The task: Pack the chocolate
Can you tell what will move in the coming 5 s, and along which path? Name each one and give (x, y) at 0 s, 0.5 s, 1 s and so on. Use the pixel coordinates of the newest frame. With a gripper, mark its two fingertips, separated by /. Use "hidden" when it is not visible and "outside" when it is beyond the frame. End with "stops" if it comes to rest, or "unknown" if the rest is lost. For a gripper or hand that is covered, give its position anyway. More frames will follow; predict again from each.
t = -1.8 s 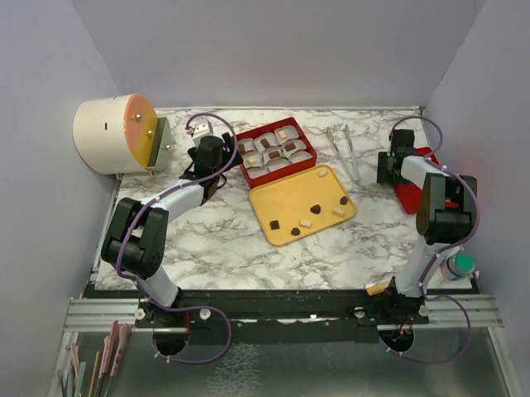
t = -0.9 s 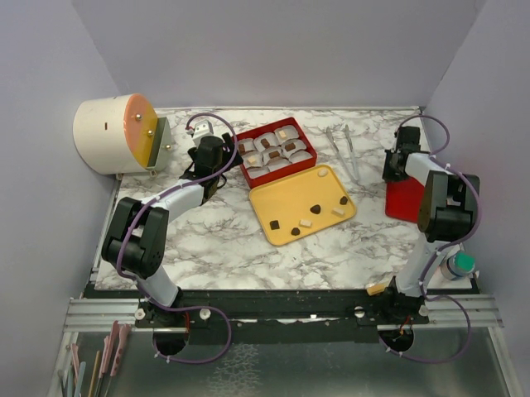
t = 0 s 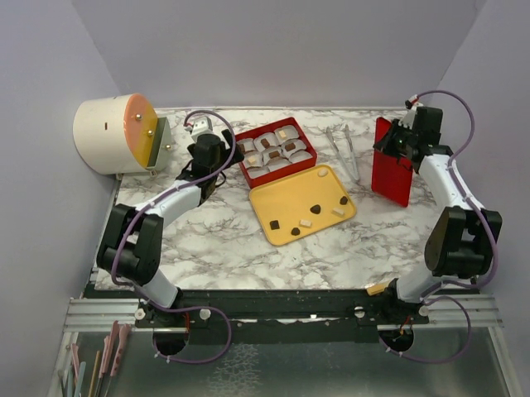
red box lid: (393, 162) (376, 140) (350, 125) (327, 123) (308, 119) (294, 117) (287, 114) (285, 113) (283, 112) (284, 113) (284, 117)
robot's left gripper: (217, 157)/(239, 148) (226, 152)/(248, 143) (246, 135)/(264, 127) (263, 134)/(276, 126) (275, 128)/(275, 119) (282, 127)/(276, 115) (284, 125)/(277, 115) (281, 124)/(277, 117) (275, 123)/(271, 117) stops
robot's right gripper: (375, 146)/(375, 146) (363, 128)/(363, 128) (347, 117)/(347, 117) (333, 110)/(333, 110) (315, 108)/(315, 108) (296, 106)/(296, 106) (293, 102)/(293, 102) (294, 99)/(294, 99) (298, 98)/(298, 98) (300, 103)/(298, 104) (302, 107)/(300, 107)

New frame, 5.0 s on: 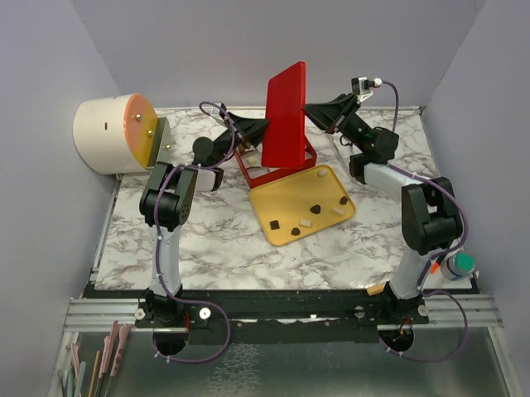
red box lid: (284, 117) (283, 117) (283, 117) (282, 117) (282, 125) (282, 133) (278, 136) (265, 140) stops
robot's left gripper: (271, 125)/(268, 119) (270, 127)/(268, 122) (268, 126)/(266, 122) (263, 123)/(261, 120) (260, 121)/(259, 119) (256, 126)/(255, 124) (246, 126)/(242, 119) (233, 124)/(227, 114) (228, 122)/(223, 112) (224, 129)/(221, 120) (221, 136)/(219, 127)
robot's right gripper: (302, 107)/(300, 107) (307, 110)/(306, 110) (309, 108)/(308, 108) (309, 107)/(309, 108) (304, 121)/(305, 122) (299, 127)/(300, 128) (293, 130)/(293, 131) (280, 134)/(280, 135) stops

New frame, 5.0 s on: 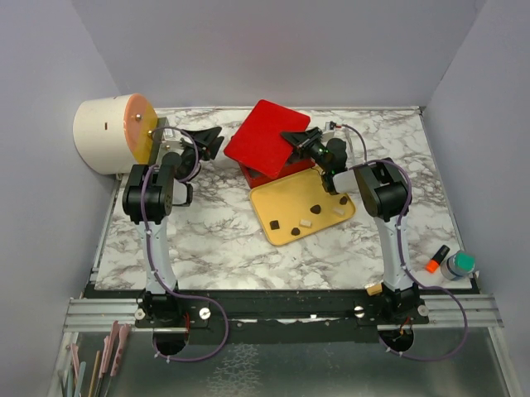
red box lid: (267, 138) (265, 136) (261, 132) (257, 128) (256, 128) (256, 127) (255, 124) (256, 127) (259, 129) (261, 133) (262, 137)
robot's left gripper: (221, 136)/(219, 127) (213, 140)/(213, 130) (218, 149)/(220, 138) (233, 152)/(235, 142) (242, 142)/(243, 139) (242, 138)/(242, 137) (237, 134)/(237, 133) (239, 135)/(238, 133) (238, 134)/(238, 132) (239, 136)/(239, 134) (241, 141)/(240, 139)
robot's right gripper: (281, 134)/(281, 135) (279, 131)/(279, 133) (275, 126)/(275, 128) (271, 125)/(271, 126) (269, 124)/(269, 125) (271, 127)/(271, 131) (284, 131)/(284, 135) (298, 131)/(298, 135) (305, 130)/(307, 134) (311, 128)/(314, 132) (315, 122)/(318, 125)

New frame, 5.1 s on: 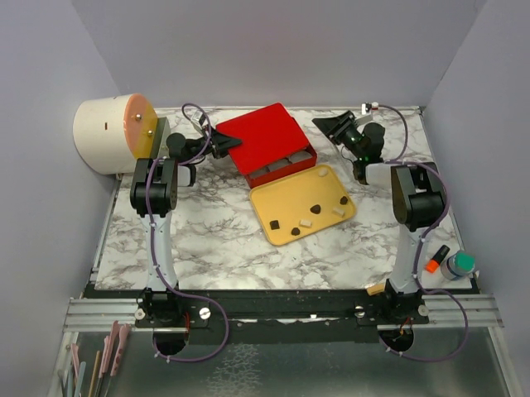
red box lid: (263, 138) (266, 139) (269, 141) (271, 141) (271, 141) (270, 142) (269, 146) (266, 142) (268, 140) (272, 140) (272, 144)
robot's left gripper: (241, 142)/(241, 140) (243, 140)/(243, 139) (249, 144)/(249, 143) (249, 142)/(249, 141) (249, 143)/(249, 141) (249, 145)/(249, 143) (246, 152)/(245, 145) (243, 150)/(242, 143) stops
robot's right gripper: (314, 120)/(317, 124) (307, 124)/(309, 127) (304, 126)/(306, 129) (303, 127)/(304, 130) (302, 129)/(303, 131) (301, 132)/(301, 132) (298, 132)/(298, 133) (298, 129)/(298, 130) (298, 126)/(299, 127) (303, 128)/(303, 128) (303, 133)/(303, 133)

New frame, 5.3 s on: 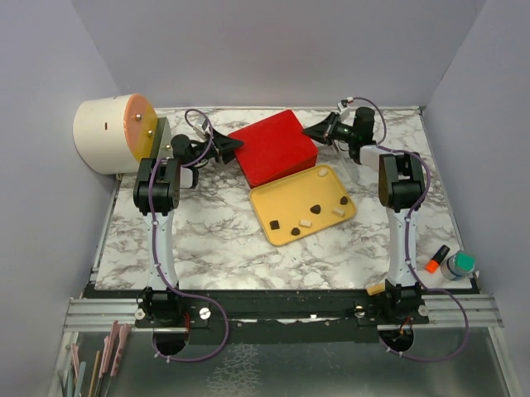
robot's left gripper: (243, 149)/(242, 142) (243, 149)/(242, 143) (243, 149)/(242, 143) (242, 147)/(242, 141) (244, 146)/(244, 141) (243, 153)/(243, 147) (236, 153)/(237, 147) (231, 155)/(233, 149) (233, 147)/(236, 142) stops
robot's right gripper: (303, 133)/(303, 133) (303, 122)/(303, 122) (303, 126)/(303, 126) (302, 127)/(302, 128) (302, 131)/(302, 131) (301, 134)/(301, 134) (302, 133)/(302, 133) (301, 132)/(302, 133) (302, 133)/(302, 134) (302, 130)/(303, 133) (302, 128)/(305, 132)

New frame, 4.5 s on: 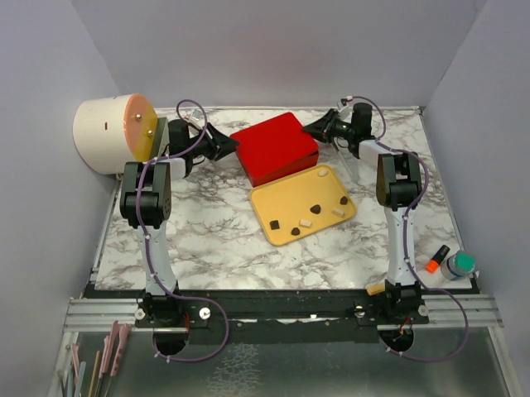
robot's left gripper: (235, 148)/(239, 143) (236, 148)/(239, 142) (237, 148)/(240, 142) (237, 148)/(240, 143) (235, 149)/(240, 142) (232, 151)/(239, 141) (233, 156)/(240, 146) (238, 163)/(246, 152) (239, 159)/(247, 149) stops
robot's right gripper: (302, 130)/(303, 133) (302, 128)/(305, 132) (307, 124)/(310, 127) (310, 130)/(314, 133) (312, 127)/(317, 131) (314, 131)/(321, 135) (313, 138)/(321, 142) (308, 142)/(317, 147) (303, 148)/(312, 153) stops

